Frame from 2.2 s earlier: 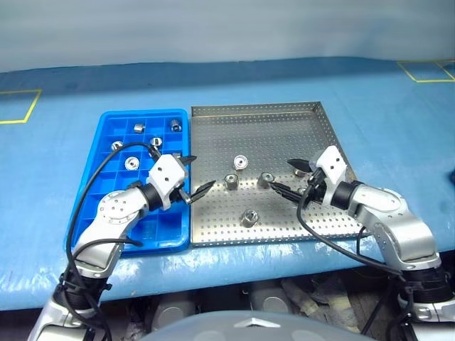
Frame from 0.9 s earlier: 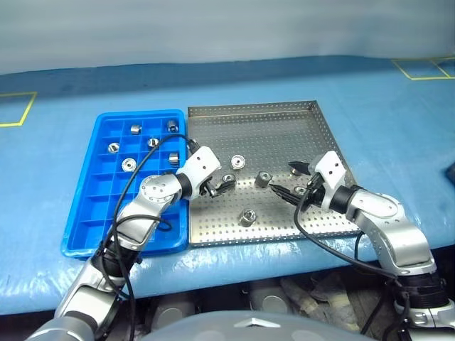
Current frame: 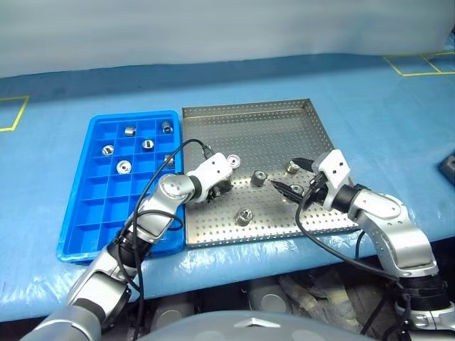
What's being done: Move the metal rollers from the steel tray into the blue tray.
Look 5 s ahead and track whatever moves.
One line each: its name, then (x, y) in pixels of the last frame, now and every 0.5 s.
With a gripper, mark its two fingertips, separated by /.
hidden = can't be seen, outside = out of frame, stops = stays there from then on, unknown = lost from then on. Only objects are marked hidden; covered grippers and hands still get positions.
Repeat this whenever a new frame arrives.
metal roller: (225, 183) (216, 176) (186, 154) hidden hidden hidden (99, 189) (87, 197) (85, 198) stops
metal roller: (233, 162) (233, 162) (235, 162) (253, 164) (253, 164) (247, 164) (233, 162) (222, 162) (220, 162) (217, 157) (184, 152)
metal roller: (244, 217) (244, 217) (246, 217) (259, 220) (259, 220) (254, 219) (244, 217) (236, 215) stops
metal roller: (259, 178) (258, 178) (260, 179) (277, 183) (277, 183) (271, 182) (258, 178) (247, 176) (246, 175) (246, 175) (249, 176)
metal roller: (295, 193) (295, 192) (297, 194) (312, 203) (312, 203) (307, 200) (294, 192) (284, 188) stops
metal roller: (293, 166) (293, 166) (291, 166) hidden hidden (309, 173) (293, 167) (281, 162) stops
left gripper: (223, 175)/(233, 185) (215, 169)/(225, 179) (168, 152)/(181, 159) (104, 167)/(119, 171) (113, 158)/(136, 164) (156, 147)/(183, 156) (216, 144)/(239, 157) (219, 154)/(237, 165) (217, 156)/(232, 166) (214, 151)/(228, 160) (180, 145)/(198, 153)
right gripper: (291, 159)/(270, 180) (288, 157)/(268, 180) (272, 158)/(254, 182) (255, 155)/(240, 180) (259, 155)/(244, 181) (272, 154)/(253, 179) (289, 152)/(266, 176) (291, 153)/(268, 177) (292, 152)/(268, 175) (290, 150)/(266, 173) (271, 156)/(252, 181)

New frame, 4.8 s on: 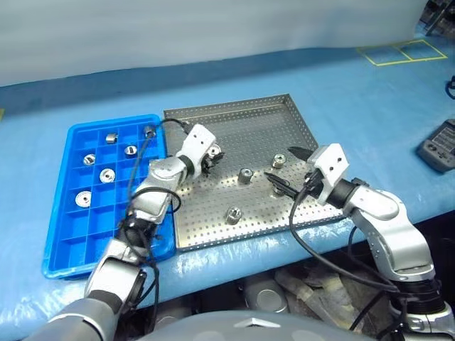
metal roller: (83, 199) hidden (124, 174) (129, 171) (123, 174) (114, 179) (100, 188) (90, 194) stops
metal roller: (213, 151) (143, 164) (98, 207) (102, 217) (110, 220) hidden hidden (80, 248) stops
metal roller: (233, 215) (244, 217) (259, 221) (262, 222) (258, 220) (252, 219) (243, 216) (235, 214) (231, 209) (230, 205) (227, 202)
metal roller: (245, 175) (253, 177) hidden hidden hidden (269, 181) (258, 178) (249, 176) stops
metal roller: (282, 187) hidden (312, 205) (316, 207) (312, 204) (305, 198) (295, 193) (286, 188) stops
metal roller: (279, 161) hidden (316, 175) hidden (318, 178) hidden (293, 167) (283, 163) stops
left gripper: (210, 145)/(225, 153) (138, 154)/(160, 164) (89, 198)/(114, 204) (90, 207)/(116, 212) (121, 195)/(151, 207) (203, 173)/(225, 198) (224, 185)/(241, 211) (230, 198)/(245, 220) (230, 200)/(245, 215) (228, 197)/(242, 212) (226, 194)/(239, 208)
right gripper: (287, 148)/(264, 173) (252, 165)/(239, 192) (236, 172)/(229, 204) (233, 174)/(227, 205) (248, 171)/(239, 201) (278, 167)/(263, 194) (291, 167)/(273, 193) (291, 167)/(272, 193) (289, 165)/(269, 191) (287, 163)/(268, 190) (287, 161)/(267, 188)

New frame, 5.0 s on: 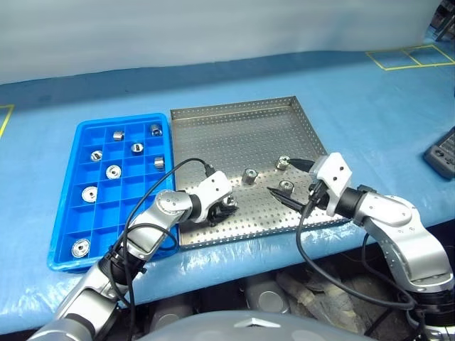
metal roller: (90, 194) (90, 193) (111, 181) (124, 174) (123, 174) hidden (119, 177) (119, 177) (119, 177) (120, 175) (129, 171)
metal roller: (80, 248) (81, 247) hidden hidden hidden hidden hidden (105, 226) (105, 226) hidden hidden
metal roller: (227, 202) (202, 177) (145, 179) (129, 193) (139, 196) hidden (137, 195) (137, 195) (137, 195) hidden (145, 191)
metal roller: (249, 176) (250, 177) (259, 179) hidden (276, 184) (275, 183) (274, 182) (276, 180) (256, 167) (202, 140) (164, 169)
metal roller: (286, 188) (287, 189) hidden (312, 204) (311, 204) (310, 203) (309, 201) (309, 201) (309, 201) hidden (318, 207)
metal roller: (283, 163) (284, 163) hidden (317, 175) (316, 175) hidden hidden hidden hidden hidden (322, 180)
left gripper: (226, 194)/(239, 208) (198, 169)/(215, 181) (139, 172)/(157, 182) (118, 182)/(141, 192) (127, 175)/(155, 190) (168, 158)/(197, 179) (208, 166)/(232, 194) (210, 168)/(233, 197) (193, 172)/(218, 199) (154, 178)/(183, 200) (144, 188)/(178, 209)
right gripper: (287, 161)/(267, 188) (274, 170)/(257, 196) (249, 174)/(237, 201) (243, 172)/(233, 201) (250, 170)/(238, 197) (268, 158)/(250, 181) (278, 166)/(260, 182) (280, 172)/(265, 183) (258, 160)/(245, 172) (201, 132)/(192, 148) (161, 161)/(156, 178)

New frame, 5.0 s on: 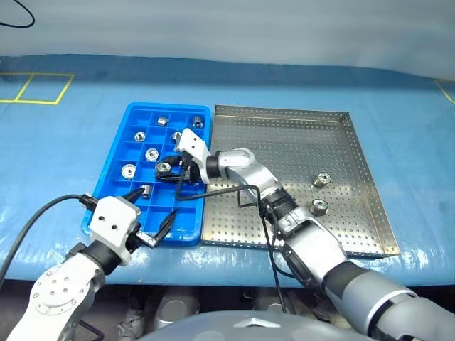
metal roller: (129, 171) (129, 170) (122, 174) (113, 178) (108, 182) (105, 185) (108, 182) (113, 178) (131, 169) stops
metal roller: hidden hidden hidden (99, 229) (95, 233) (92, 236) (96, 232) (100, 228) (114, 216) hidden hidden
metal roller: (145, 191) (144, 190) (139, 193) (132, 197) (127, 200) (124, 202) hidden hidden (150, 187) (148, 188) hidden
metal roller: (164, 169) (164, 169) (160, 175) (152, 179) (147, 181) (144, 183) (148, 181) (153, 179) (168, 174) stops
metal roller: (318, 207) (318, 208) (312, 205) (305, 200) (300, 196) (296, 193) (265, 177) (223, 159) (191, 181) (188, 192) (188, 193)
metal roller: (322, 180) (322, 181) (314, 177) (305, 173) (300, 169) (296, 167) hidden hidden (326, 182) (325, 181) hidden
left gripper: (144, 188)/(178, 209) (144, 187)/(177, 207) (175, 177)/(204, 201) (213, 166)/(236, 193) (222, 169)/(244, 198) (226, 173)/(247, 203) (196, 178)/(220, 206) (159, 185)/(186, 210) (132, 198)/(166, 217) (133, 191)/(167, 211) (172, 171)/(201, 195)
right gripper: (161, 161)/(156, 178) (162, 161)/(156, 178) (217, 157)/(205, 179) (287, 157)/(267, 180) (297, 174)/(279, 191) (301, 184)/(286, 195) (268, 169)/(255, 182) (224, 151)/(213, 167) (191, 173)/(184, 190) (188, 174)/(182, 199) (239, 140)/(225, 160)

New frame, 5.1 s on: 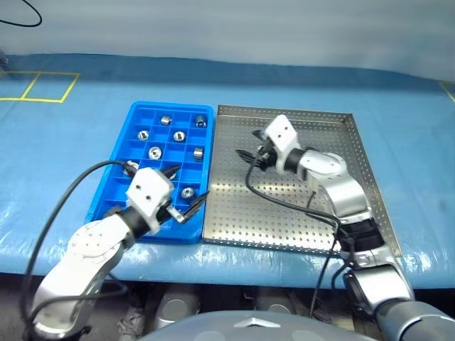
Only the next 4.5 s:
metal roller: (131, 168) (109, 181) (108, 182) (107, 182) (110, 181) (134, 168) (136, 166) (136, 166) (127, 171) (102, 185)
metal roller: hidden (97, 232) (95, 233) (95, 234) hidden (117, 215) (119, 212) (118, 212) (111, 218) (91, 237)
metal roller: hidden (129, 199) (127, 200) (127, 200) (129, 199) (150, 188) (151, 185) (151, 185) (152, 185) hidden
metal roller: (168, 173) (149, 181) (147, 182) (147, 182) hidden (171, 173) (172, 171) (172, 171) (173, 171) hidden
metal roller: (188, 193) hidden hidden hidden (171, 198) hidden hidden hidden hidden (169, 199)
metal roller: hidden (304, 169) (296, 166) (287, 163) (244, 166) (172, 197) (164, 205) (164, 214) (160, 221) (141, 234)
left gripper: (181, 166)/(209, 192) (228, 165)/(249, 195) (221, 167)/(241, 197) (209, 168)/(231, 197) (162, 179)/(188, 202) (87, 216)/(127, 230) (96, 213)/(135, 227) (99, 209)/(138, 224) (147, 167)/(180, 187) (205, 141)/(227, 165)
right gripper: (252, 132)/(235, 150) (305, 154)/(286, 159) (298, 154)/(280, 161) (291, 155)/(274, 163) (246, 158)/(233, 172) (169, 188)/(162, 210) (161, 196)/(156, 217) (153, 192)/(149, 223) (204, 148)/(189, 173) (294, 153)/(271, 169)

